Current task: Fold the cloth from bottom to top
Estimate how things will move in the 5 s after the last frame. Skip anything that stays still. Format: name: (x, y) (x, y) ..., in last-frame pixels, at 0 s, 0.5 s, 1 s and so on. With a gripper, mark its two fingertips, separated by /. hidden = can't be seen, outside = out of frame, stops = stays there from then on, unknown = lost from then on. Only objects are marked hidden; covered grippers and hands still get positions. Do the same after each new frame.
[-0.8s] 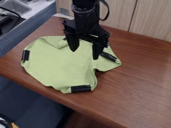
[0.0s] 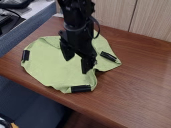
green cloth with black tape: (69, 61) (70, 62) (70, 62) (70, 63) (71, 60) (72, 57) (73, 54) (73, 51) (71, 51) stops
black robot gripper: (67, 61)/(84, 73) (71, 71)/(84, 81) (74, 82)/(83, 89) (78, 92)/(82, 96) (81, 82)/(85, 85) (84, 67)/(88, 70) (88, 51)/(91, 55) (83, 42)/(86, 45) (75, 46)/(78, 49) (71, 45)/(80, 50) (67, 44)/(81, 52)

